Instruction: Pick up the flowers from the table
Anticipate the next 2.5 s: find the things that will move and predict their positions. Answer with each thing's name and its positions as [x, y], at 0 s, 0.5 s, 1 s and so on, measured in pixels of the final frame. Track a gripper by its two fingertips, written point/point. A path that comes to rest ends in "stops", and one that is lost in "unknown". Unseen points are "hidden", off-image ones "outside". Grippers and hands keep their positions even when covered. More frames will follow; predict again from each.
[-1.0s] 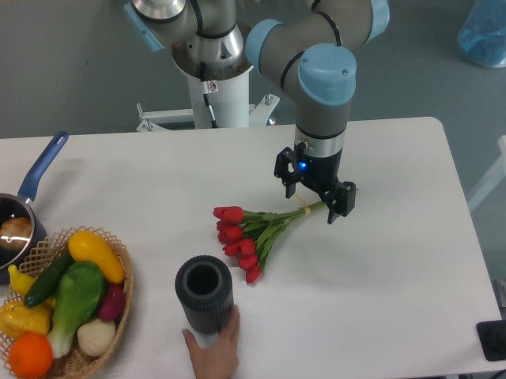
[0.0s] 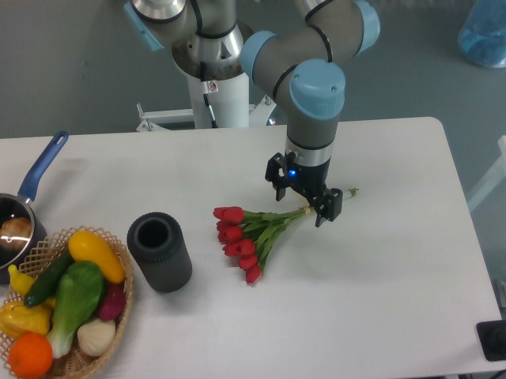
red tulip bouquet: [267, 230] [267, 230] [267, 230] [268, 233] [279, 236] [301, 229]
black robot gripper: [279, 200]/[319, 226] [271, 206]/[306, 235] [262, 212]/[293, 242] [261, 219]/[283, 243] [276, 224]/[287, 234] [301, 214]/[313, 223]

